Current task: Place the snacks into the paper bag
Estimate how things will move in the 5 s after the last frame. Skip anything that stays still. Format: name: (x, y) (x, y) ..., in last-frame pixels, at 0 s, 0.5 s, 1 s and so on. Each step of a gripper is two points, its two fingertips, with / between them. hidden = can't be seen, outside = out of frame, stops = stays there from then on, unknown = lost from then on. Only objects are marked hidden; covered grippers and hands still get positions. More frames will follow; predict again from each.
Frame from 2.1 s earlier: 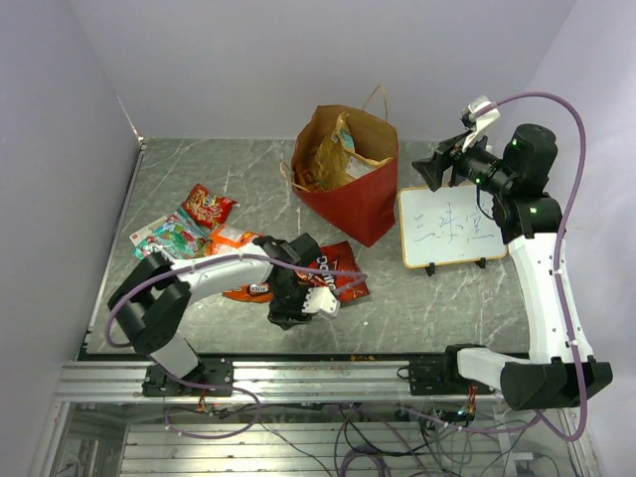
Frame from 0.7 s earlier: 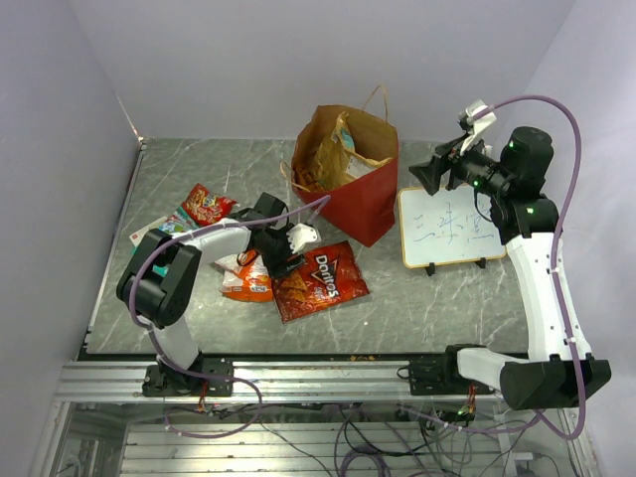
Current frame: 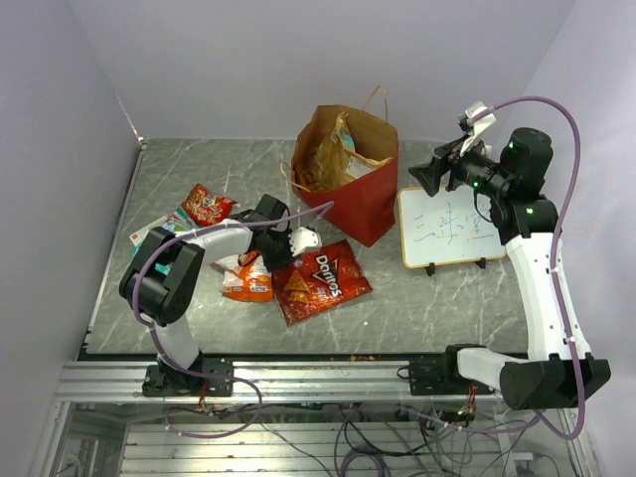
red Doritos bag: (321, 282) (326, 289) (319, 288) (318, 294) (318, 295) (319, 297) (315, 295) (311, 277) (313, 236) (326, 174) (350, 129)
robot's left gripper: (288, 267)/(289, 269) (295, 273)/(295, 273) (293, 263)/(293, 263) (295, 272)/(295, 272) (295, 274)/(295, 274) (295, 274)/(295, 274) (293, 273)/(293, 273) (273, 235)/(275, 253) (220, 184)/(240, 208) (173, 163)/(207, 179) (174, 163)/(209, 179)
robot's right gripper: (410, 167)/(434, 149) (406, 173)/(426, 153) (379, 231)/(385, 214) (332, 276)/(333, 259) (319, 274)/(319, 253) (311, 273)/(309, 253) (314, 274)/(313, 272) (322, 266)/(322, 265) (322, 228)/(322, 226) (354, 139)/(355, 138) (376, 104)/(377, 103)

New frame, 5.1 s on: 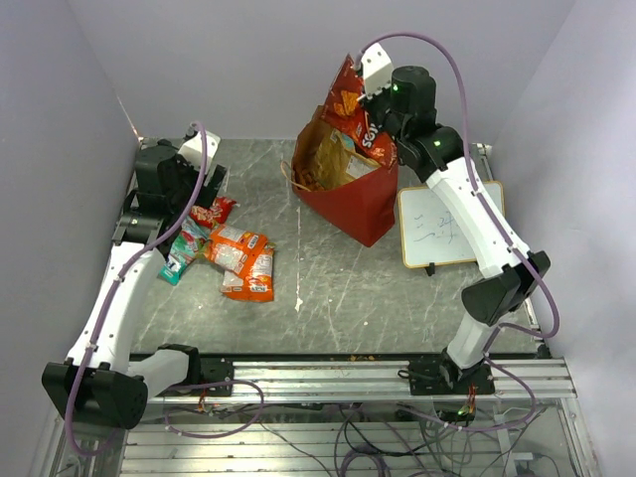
red Doritos bag: (357, 116) (346, 115) (335, 128) (333, 120) (331, 129) (336, 132) (338, 136) (339, 145) (339, 157) (333, 164) (330, 169)
robot's left gripper: (174, 165)/(209, 181) (176, 165)/(210, 182) (177, 165)/(211, 182) (183, 167)/(216, 184) (209, 159)/(238, 173) (237, 137)/(263, 144) (277, 142)/(300, 150) (293, 147)/(305, 151) stops
robot's right gripper: (378, 101)/(379, 100) (369, 98)/(370, 97) (356, 110)/(357, 109) (355, 106)/(357, 105) (354, 115)/(356, 115) (360, 121)/(361, 121) (364, 126)/(365, 126) (367, 131)/(368, 130) (357, 144)/(358, 143) (349, 160)/(350, 160) (344, 170)/(350, 166)

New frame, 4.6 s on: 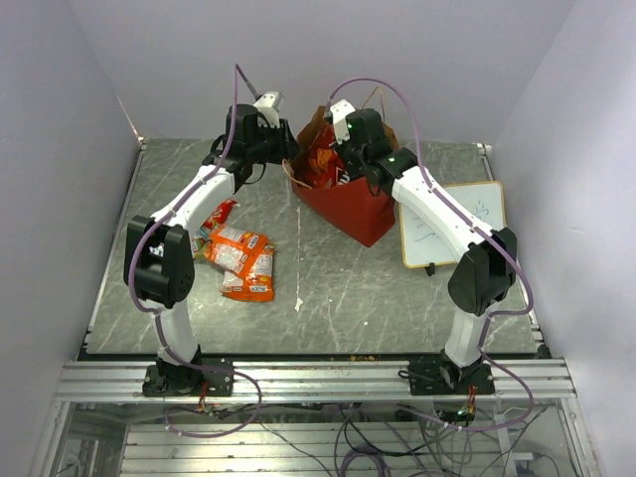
teal Fox's candy bag: (173, 244) (173, 244) (173, 244) (173, 244) (173, 244) (173, 244) (173, 244) (177, 240) (188, 224) (202, 195) (244, 224)
robot's left gripper: (297, 150)/(305, 151) (294, 147)/(306, 151) (280, 129)/(298, 137) (208, 155)/(234, 167) (120, 221)/(150, 222) (121, 258)/(144, 255) (144, 262)/(158, 258) (158, 255)/(160, 255) (175, 231)/(175, 231) (183, 198)/(183, 198) (222, 207)/(222, 207)
robot's right gripper: (350, 159)/(351, 158) (342, 172)/(350, 166) (343, 158)/(360, 145) (361, 166)/(380, 150) (352, 188)/(367, 167) (348, 195)/(362, 170) (349, 195)/(363, 171) (349, 195)/(362, 171) (349, 196)/(362, 173) (349, 200)/(361, 176) (333, 205)/(342, 180)

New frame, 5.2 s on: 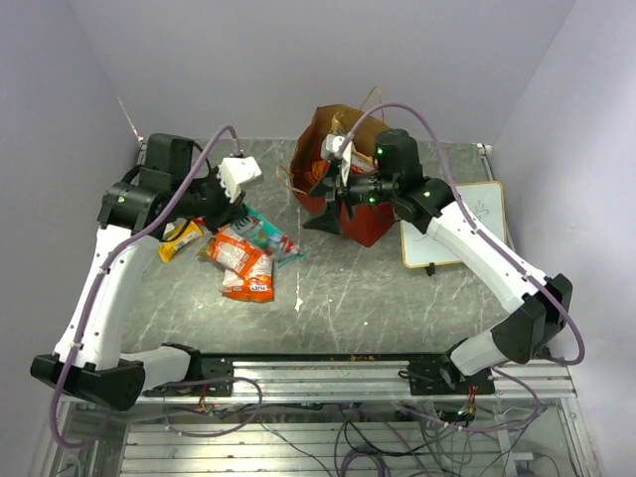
teal Fox's candy bag: (264, 236) (280, 234) (277, 231) (281, 225) (284, 219) (291, 209) (330, 152) (359, 120) (361, 131) (363, 137) (362, 142)
robot's left gripper: (247, 213)/(247, 213) (267, 212)/(267, 212) (268, 208)/(268, 208) (268, 205)/(268, 205) (270, 202)/(270, 202) (251, 187)/(263, 201) (222, 172)/(244, 193) (210, 167)/(237, 188) stops
robot's right gripper: (304, 223)/(309, 195) (296, 228)/(301, 198) (294, 228)/(300, 201) (295, 231)/(301, 206) (297, 229)/(299, 219) (307, 222)/(308, 218) (352, 161)/(355, 157) (374, 130)/(378, 126) (372, 139)/(375, 136) (378, 146)/(382, 143) (375, 153)/(379, 150)

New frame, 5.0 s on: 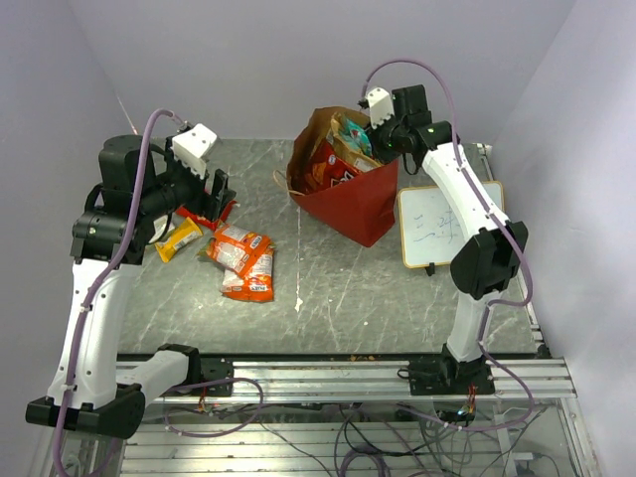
orange Fox's candy bag: (235, 248) (235, 248) (235, 248) (235, 248) (235, 248) (235, 248) (236, 245) (239, 234) (265, 241) (283, 243) (287, 237)
robot's left gripper: (208, 171)/(235, 192) (207, 173)/(235, 194) (203, 189)/(231, 206) (179, 223)/(202, 231) (198, 245)/(215, 248) (211, 248)/(221, 249) (220, 246)/(220, 246) (226, 232)/(226, 232) (247, 235)/(247, 235) (262, 239)/(262, 239) (265, 233)/(265, 233)
robot's right gripper: (374, 154)/(379, 151) (372, 149)/(386, 140) (372, 147)/(391, 134) (369, 157)/(386, 139) (367, 165)/(384, 146) (367, 166)/(384, 146) (366, 167)/(383, 147) (358, 171)/(373, 151) (317, 206)/(325, 184) (302, 229)/(307, 210) (301, 237)/(298, 223)

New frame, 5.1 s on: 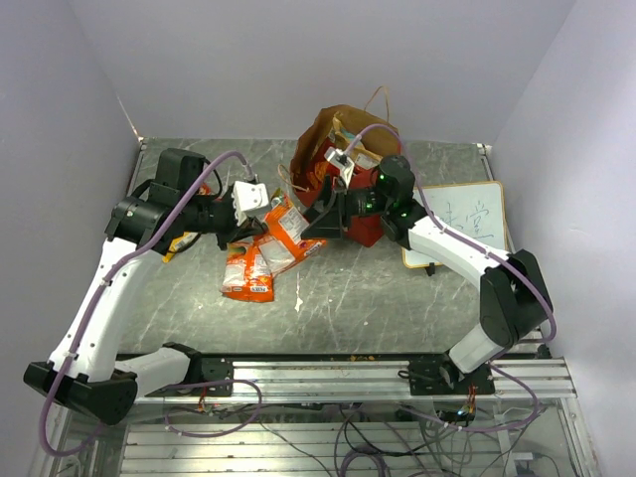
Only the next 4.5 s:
orange Fox's candy bag: (288, 235) (299, 216) (315, 188) (343, 142) (361, 126) (358, 126) (356, 125) (359, 120) (367, 112) (368, 123)
robot's left gripper: (265, 231)/(265, 231) (268, 222)/(269, 223) (259, 202)/(268, 225) (245, 191)/(259, 216) (221, 176)/(245, 202) (217, 174)/(242, 200) stops
robot's right gripper: (300, 235)/(297, 223) (299, 227)/(299, 224) (327, 195)/(327, 192) (356, 148)/(359, 144) (374, 127)/(377, 124) (362, 126)/(365, 123) (353, 137)/(356, 134) (366, 119)/(369, 115) (374, 112)/(378, 109) (371, 137)/(374, 135)

